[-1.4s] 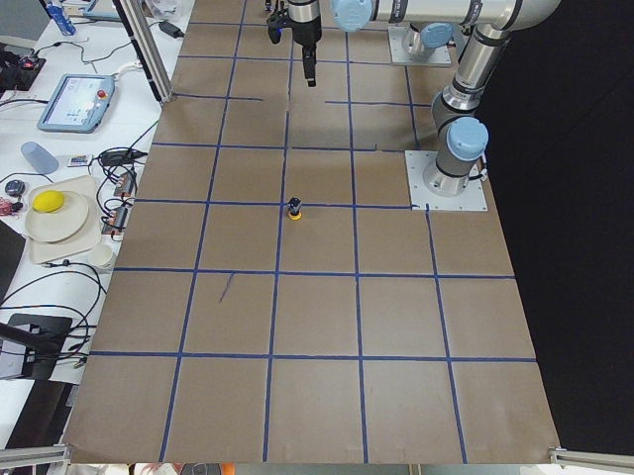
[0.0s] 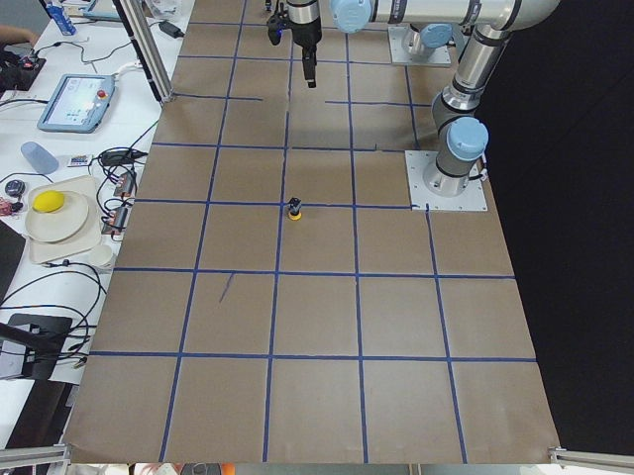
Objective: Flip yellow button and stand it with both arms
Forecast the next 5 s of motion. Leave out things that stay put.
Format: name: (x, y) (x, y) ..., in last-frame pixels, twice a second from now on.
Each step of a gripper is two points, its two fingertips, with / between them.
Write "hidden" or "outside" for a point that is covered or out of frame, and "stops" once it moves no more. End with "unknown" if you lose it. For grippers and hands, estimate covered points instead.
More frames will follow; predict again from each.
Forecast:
robot's left gripper: (313, 88)/(313, 68) (312, 88)/(313, 68) (312, 88)/(312, 68) (312, 88)/(312, 68) (304, 93)/(304, 73) (281, 137)/(278, 115) (279, 193)/(271, 170) (296, 213)/(284, 191) (303, 215)/(287, 197) stops

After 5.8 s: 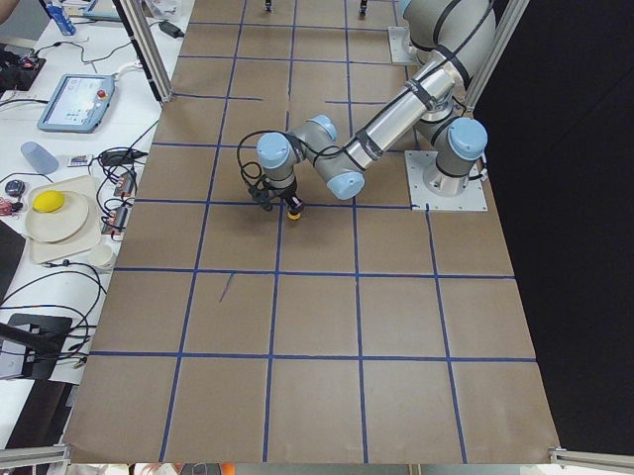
yellow push button with black body: (294, 209) (289, 196) (283, 183) hidden hidden hidden hidden hidden hidden hidden hidden
robot's left gripper: (298, 212)/(284, 197) (293, 205)/(287, 198) (286, 186)/(281, 179) (276, 126)/(269, 118) (276, 67)/(268, 60) (278, 19)/(269, 13) outside outside outside stops

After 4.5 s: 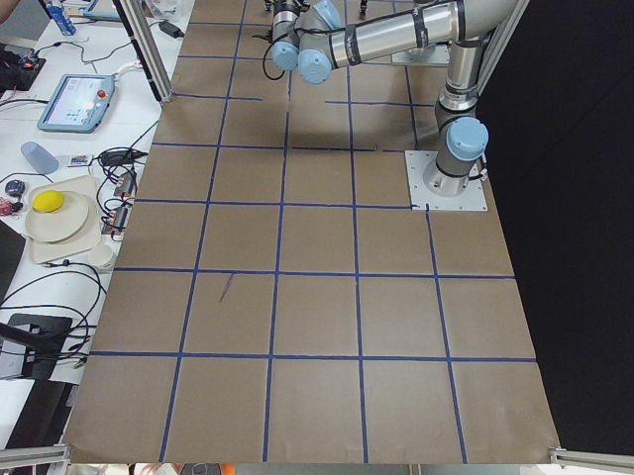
robot's left gripper: outside outside outside outside (305, 32)/(281, 18) (293, 83)/(278, 63) (288, 94)/(281, 76) (296, 91)/(292, 72) (301, 94)/(301, 75) stops
robot's right gripper: outside outside outside outside outside (294, 2)/(297, 2) (296, 4)/(297, 1) (296, 3)/outside (307, 4)/(305, 1) (313, 6)/(311, 2) (314, 8)/(312, 4)

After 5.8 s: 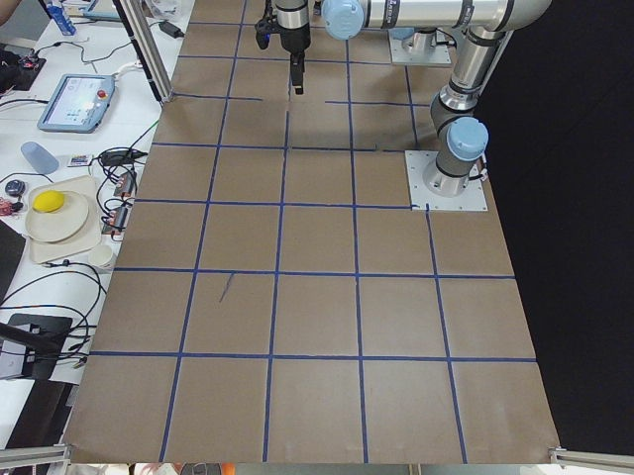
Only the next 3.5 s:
robot's right gripper: (315, 3)/outside outside outside outside outside stops

